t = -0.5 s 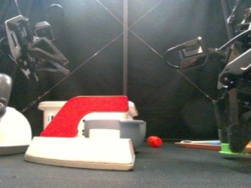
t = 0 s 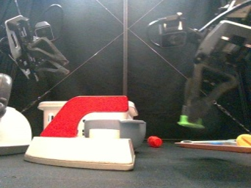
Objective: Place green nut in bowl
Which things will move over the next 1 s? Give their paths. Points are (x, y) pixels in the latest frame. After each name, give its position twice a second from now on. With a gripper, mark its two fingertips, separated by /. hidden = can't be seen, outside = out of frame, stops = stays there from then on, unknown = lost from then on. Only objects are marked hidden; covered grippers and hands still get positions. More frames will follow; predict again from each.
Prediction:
green nut: (191, 122) (126, 105) (104, 112)
right gripper: (193, 122)/(185, 118) (125, 105)/(122, 101) (104, 112)/(101, 108)

